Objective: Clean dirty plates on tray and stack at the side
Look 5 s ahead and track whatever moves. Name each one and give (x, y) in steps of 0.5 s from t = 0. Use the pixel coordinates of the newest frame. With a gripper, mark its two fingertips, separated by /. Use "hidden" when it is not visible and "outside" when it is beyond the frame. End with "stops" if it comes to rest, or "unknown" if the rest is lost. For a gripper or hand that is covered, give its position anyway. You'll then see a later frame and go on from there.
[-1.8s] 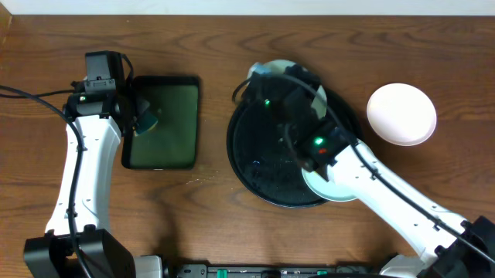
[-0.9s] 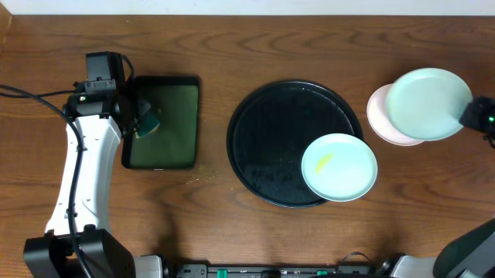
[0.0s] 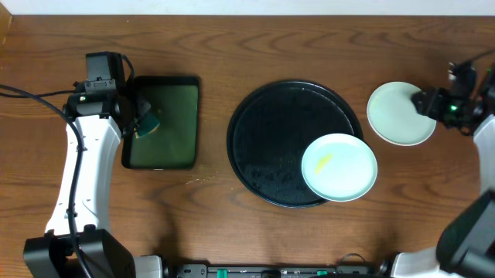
light mint-blue plate: (339, 168) (339, 168) (339, 168) (339, 168) (339, 168) (330, 158) (316, 146) (288, 134) (286, 140) stops
green and yellow sponge: (145, 120) (145, 120) (144, 118) (144, 118) (144, 118) (145, 118) (148, 116) (160, 112) (168, 117) (167, 120) (166, 122)
robot's left gripper: (129, 115)/(131, 113) (129, 115)/(131, 113) (129, 112)/(131, 110) (129, 112)/(131, 110) (129, 112)/(131, 110) (129, 112)/(131, 110) (134, 110)/(137, 108) (150, 107)/(152, 105) (159, 113)/(162, 110) (156, 121)/(170, 112) (150, 117)/(164, 106)
robot's right gripper: (408, 95)/(424, 101) (373, 135)/(410, 144) (363, 161)/(396, 178) (364, 176)/(394, 199) (352, 177)/(376, 195) (362, 188)/(365, 191) (347, 154)/(347, 154) (315, 146)/(315, 146) (318, 151)/(318, 151) stops

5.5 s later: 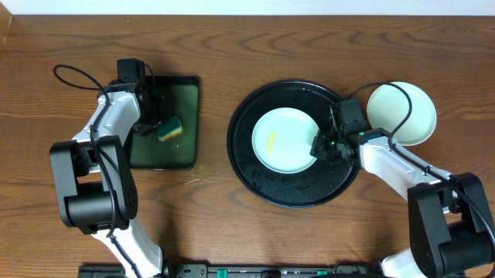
light mint-blue plate: (286, 141) (286, 141) (287, 142) (288, 143) (287, 146) (285, 143) (283, 144) (282, 144) (280, 143) (278, 141) (276, 140)
green and yellow sponge: (166, 122) (166, 122) (165, 114) (163, 105) (178, 103) (240, 113) (269, 131) (276, 141) (280, 148) (271, 133) (279, 137)
robot's left gripper: (152, 125)/(166, 116) (160, 120)/(161, 119) (157, 116)/(159, 115) (160, 120)/(162, 119) (173, 100)/(175, 99) (239, 113)/(241, 112) (269, 128)/(270, 127) (285, 148)/(286, 148) (269, 146)/(271, 146) (244, 132)/(245, 132) (278, 131)/(280, 131)
robot's right gripper: (318, 151)/(318, 151) (318, 151)/(318, 151) (318, 151)/(318, 151) (318, 151)/(318, 151) (320, 152)/(320, 152) (317, 143)/(317, 143) (311, 139)/(314, 140) (310, 139)/(314, 140) (308, 140)/(311, 141) (306, 142)/(306, 142) (307, 143)/(307, 143)

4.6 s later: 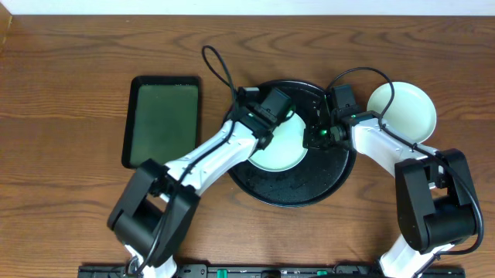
light mint-blue plate: (277, 140) (275, 140) (275, 139) (277, 137) (295, 120) (301, 99) (300, 100) (360, 86) (423, 103) (412, 107) (403, 112)
green and yellow sponge: (268, 129) (282, 141) (264, 134) (239, 118) (193, 107) (167, 113) (162, 114) stops
robot's left gripper: (244, 126)/(245, 126) (278, 138)/(280, 138) (249, 133)/(250, 133) (230, 108)/(232, 107) (175, 103)/(176, 102) (146, 109)/(148, 108) stops
robot's right gripper: (307, 142)/(307, 142) (307, 143)/(307, 143) (307, 143)/(307, 143) (307, 143)/(307, 143) (329, 106)/(329, 106) (318, 62)/(318, 62) (314, 77)/(314, 77) (397, 78)/(397, 78) (458, 120)/(458, 120) (434, 115)/(447, 126) (399, 93)/(420, 103)

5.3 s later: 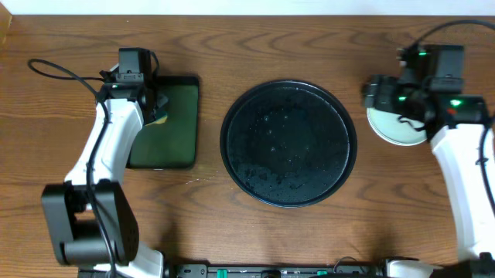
green and yellow sponge: (157, 110) (170, 122) (165, 120) stops
robot's left gripper: (144, 106)/(146, 104) (159, 120)/(169, 113) (141, 107)/(155, 97) (115, 132)/(145, 112) stops
robot's right gripper: (359, 87)/(392, 95) (302, 97)/(341, 95) (304, 102)/(347, 97) (322, 154)/(368, 141) (326, 161)/(373, 148) (334, 167)/(381, 155) (378, 158)/(422, 162) (368, 163)/(409, 162) (366, 157)/(406, 155) stops

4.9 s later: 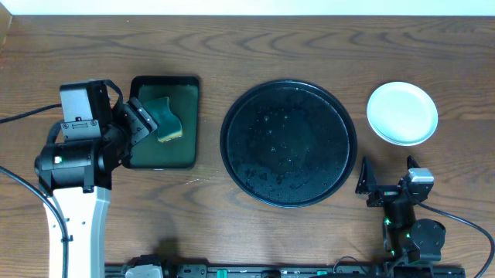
robot's left gripper: (114, 133)/(145, 112) (113, 133)/(144, 113) (125, 161)/(157, 149) (124, 162)/(157, 153) (125, 159)/(157, 152) (128, 162)/(161, 156) stops

